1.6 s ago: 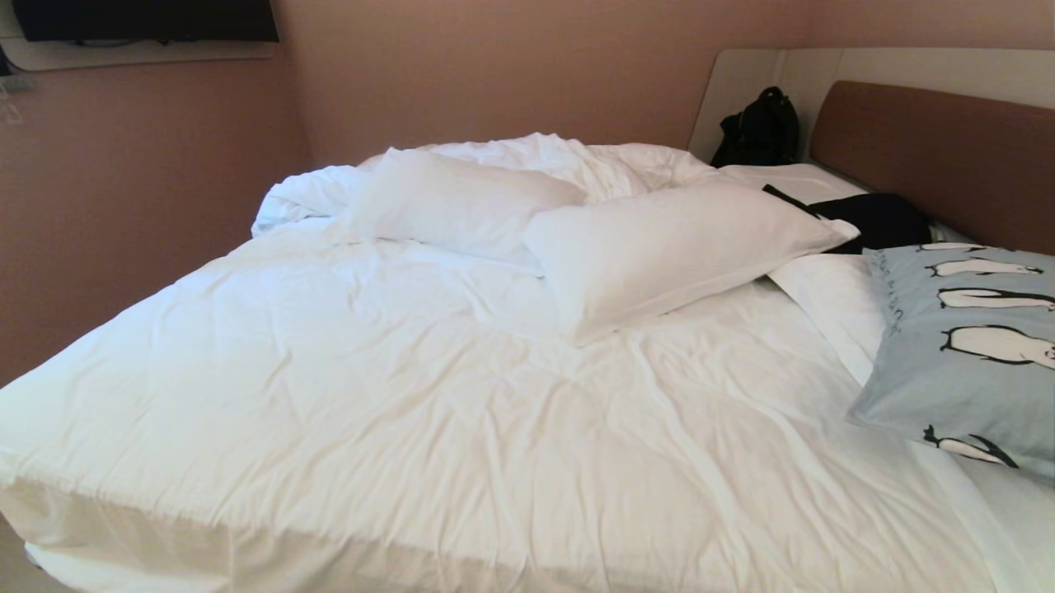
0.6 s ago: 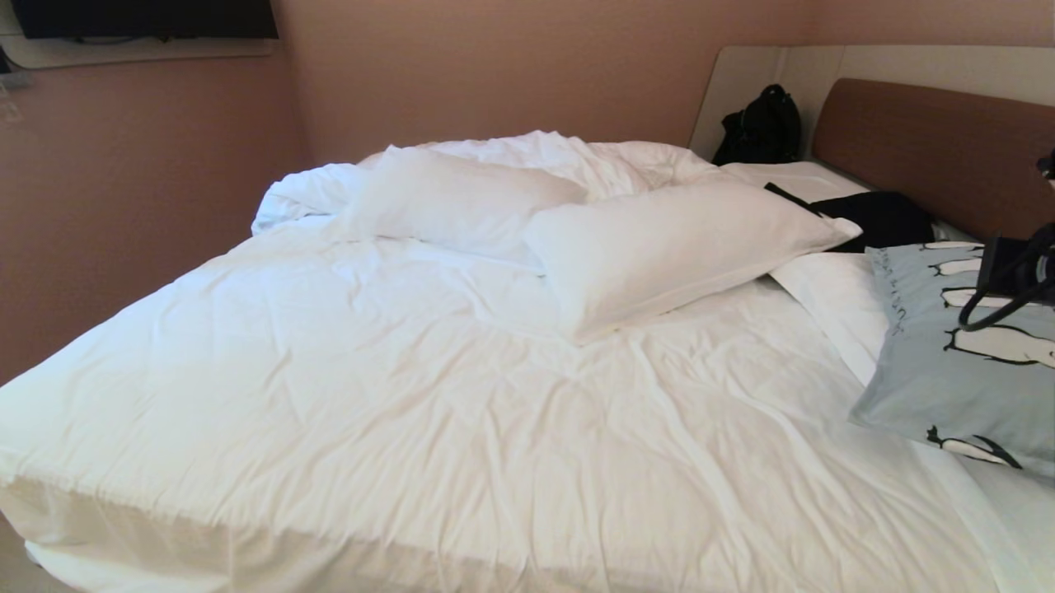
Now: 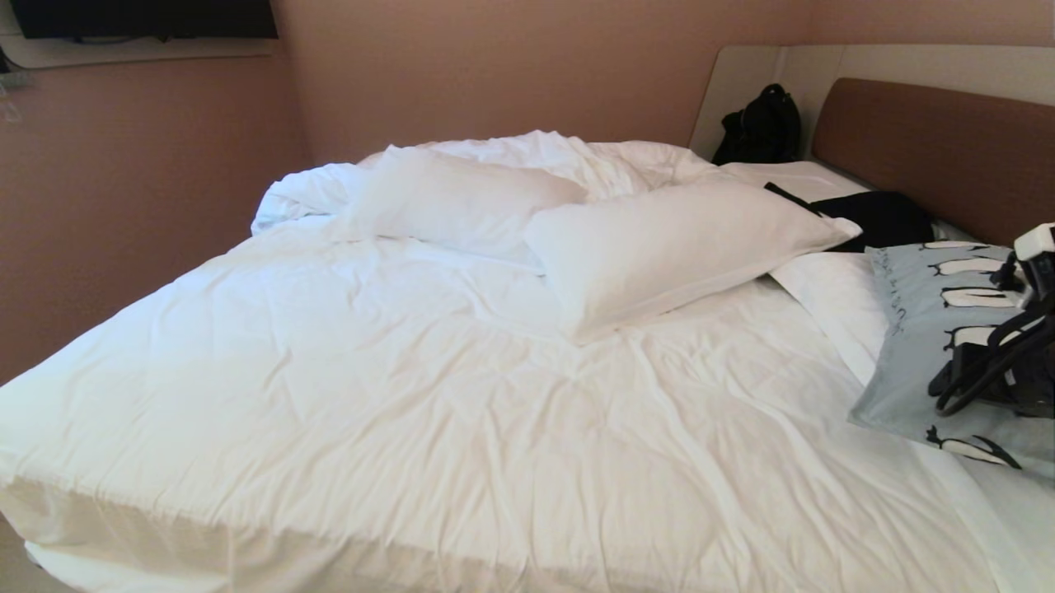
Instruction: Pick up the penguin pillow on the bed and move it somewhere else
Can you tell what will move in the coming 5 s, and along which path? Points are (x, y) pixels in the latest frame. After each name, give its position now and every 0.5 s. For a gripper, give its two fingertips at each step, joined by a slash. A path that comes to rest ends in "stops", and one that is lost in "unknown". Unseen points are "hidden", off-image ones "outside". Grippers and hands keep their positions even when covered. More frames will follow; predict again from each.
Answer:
blue penguin pillow: (986, 349) (986, 349) (986, 349) (986, 349) (986, 349) (986, 349) (986, 349) (987, 349) (989, 349) (1001, 346) (1013, 333)
robot's right gripper: (921, 376)/(1003, 393) (851, 368)/(946, 382) (831, 375)/(930, 395) (814, 377)/(908, 416) (795, 387)/(870, 446) (810, 366)/(869, 434) (825, 355)/(886, 422) (845, 368)/(914, 433) (860, 387)/(899, 422) (889, 401)/(890, 401) (979, 394)/(979, 394)

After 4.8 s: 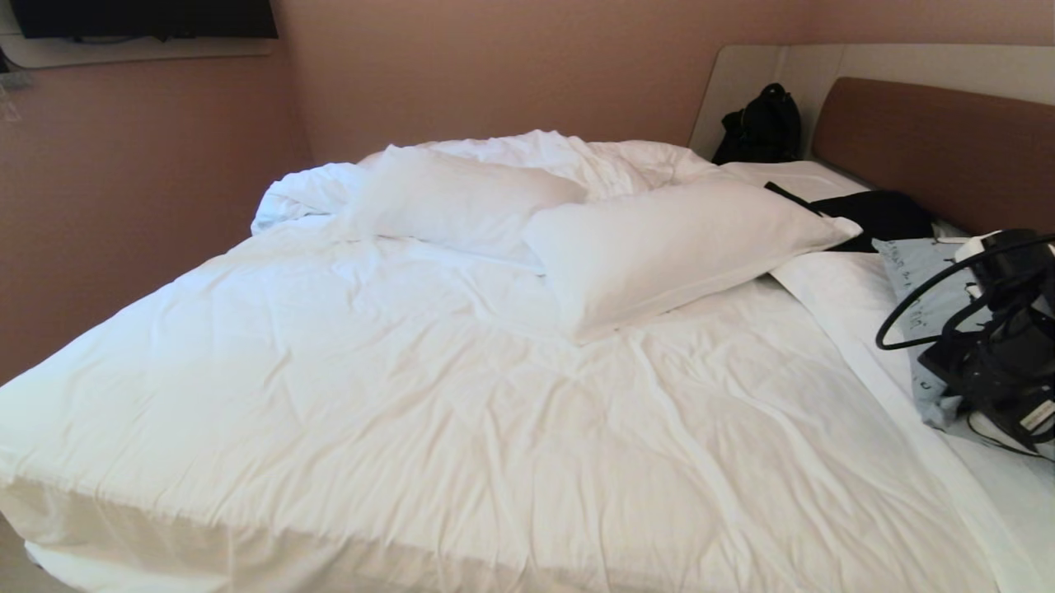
blue penguin pillow: (1012, 343) (1014, 317) (1017, 292) (1019, 273) (1022, 277) (1013, 308) (1006, 334) stops
robot's right gripper: (937, 394)/(937, 394) outside outside outside outside (1053, 384)/outside (970, 390)/outside (988, 316)/outside outside outside outside

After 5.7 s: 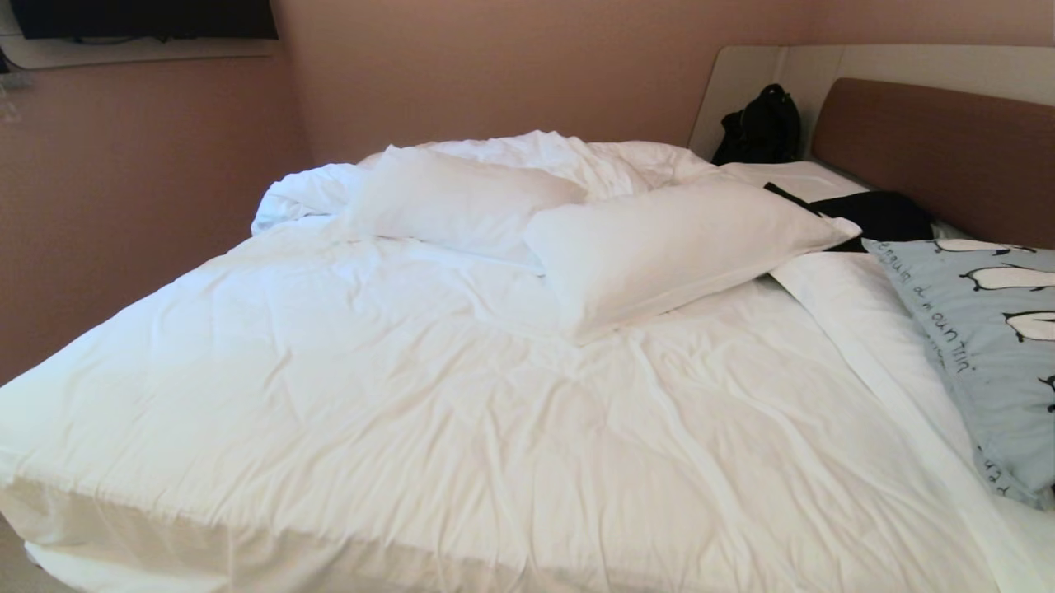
blue penguin pillow: (1006, 344) (1002, 347) (1003, 340) (1004, 323) (1002, 312) (997, 316) (997, 325) stops

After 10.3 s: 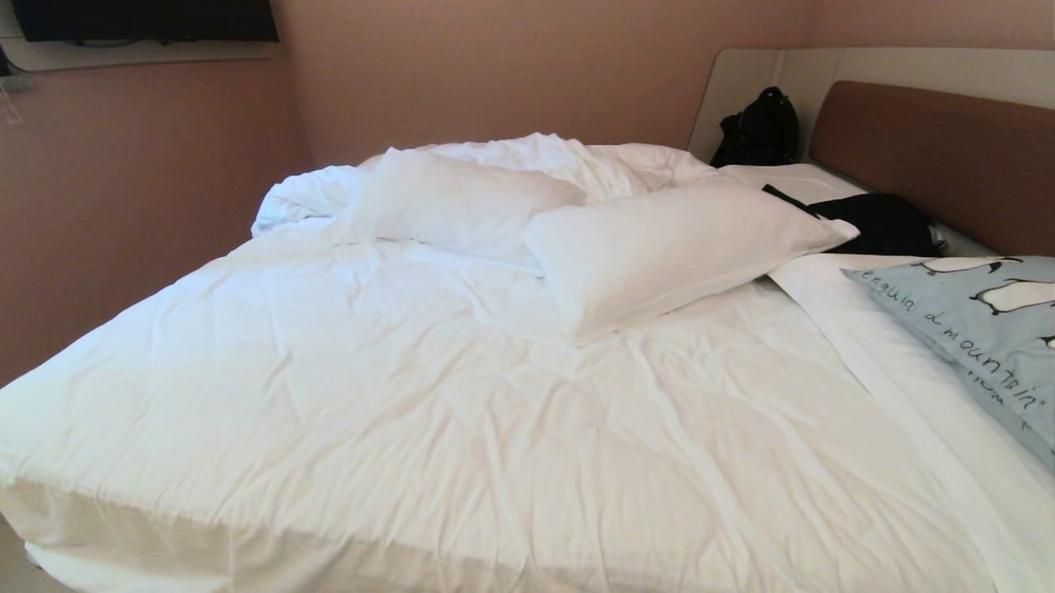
robot's right gripper: outside outside (999, 294)/(999, 294) (1020, 296)/(1020, 296) outside outside outside (1016, 371)/outside (999, 395)/outside (1017, 391)/(1051, 410) (1039, 357)/outside

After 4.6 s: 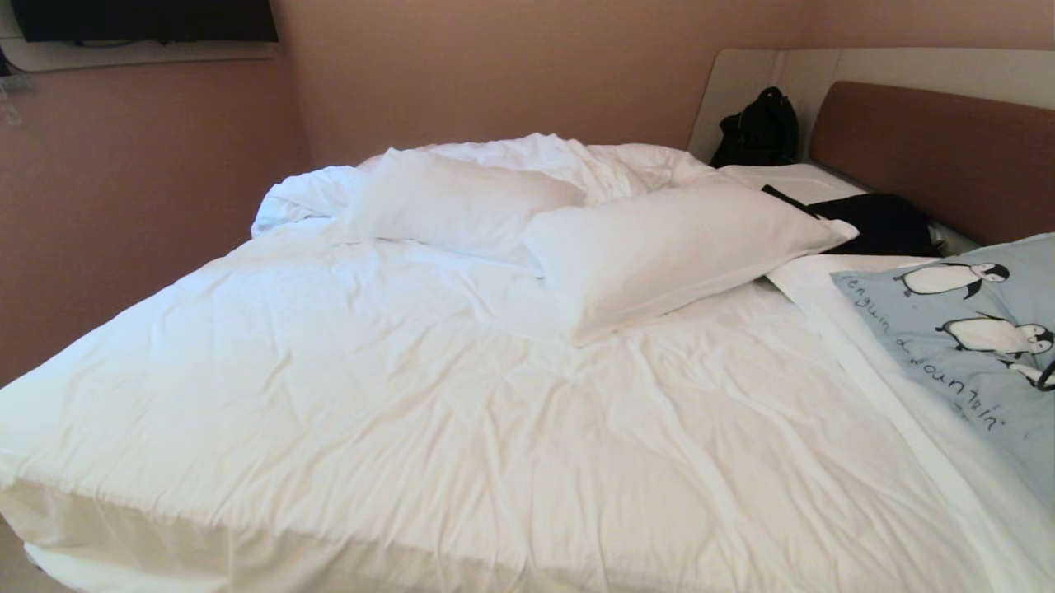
blue penguin pillow: (987, 339) (982, 346) (953, 344) (943, 308) (933, 273) (928, 252) (932, 264) (926, 271) (921, 273) (916, 273) (911, 276)
robot's right gripper: (1020, 386)/(1053, 405) (1050, 351)/(1053, 354) outside outside outside outside outside outside outside outside outside

